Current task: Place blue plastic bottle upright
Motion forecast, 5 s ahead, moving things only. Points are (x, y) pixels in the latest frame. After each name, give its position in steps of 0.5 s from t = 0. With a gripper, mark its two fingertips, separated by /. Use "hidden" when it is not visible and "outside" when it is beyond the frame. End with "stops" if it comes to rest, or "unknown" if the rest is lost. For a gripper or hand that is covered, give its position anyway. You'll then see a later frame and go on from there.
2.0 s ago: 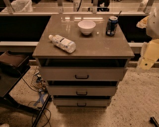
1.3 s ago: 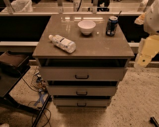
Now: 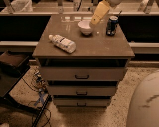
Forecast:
robot gripper with yellow fingers: (91, 27)/(104, 5) (89, 26)/(103, 5) (81, 26)/(99, 6) (72, 27)/(93, 7) (66, 29)/(88, 9) (62, 32)/(83, 12) (59, 35)/(78, 14) (57, 38)/(76, 18) (57, 41)/(75, 21) (57, 44)/(75, 23) (57, 45)/(74, 26)

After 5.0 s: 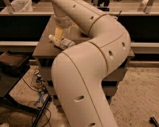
clear plastic bottle with white cap: (63, 44) (63, 43) (64, 41) (63, 40) (64, 39) (65, 38) (71, 35) (78, 31) (85, 26) (86, 20) (86, 20)
robot gripper with yellow fingers: (57, 45)/(74, 26) (59, 47)/(76, 31) (65, 48)/(75, 37) (64, 47)/(74, 37) (64, 46)/(74, 37) (65, 45)/(75, 36) (69, 42)/(79, 34) (75, 39)/(83, 31) (81, 35)/(87, 29) (81, 28)/(87, 24) (81, 29)/(87, 25)

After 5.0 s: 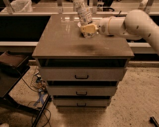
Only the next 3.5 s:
clear plastic bottle with white cap: (86, 20) (82, 22) (79, 23) (79, 29) (80, 34) (81, 34) (81, 34) (82, 33)
robot gripper with yellow fingers: (81, 29)/(87, 25) (77, 32)/(84, 27) (74, 33)/(83, 27) (74, 38)/(83, 33) (74, 42)/(83, 37) (74, 42)/(84, 37) (74, 42)/(84, 37) (73, 45)/(88, 37)

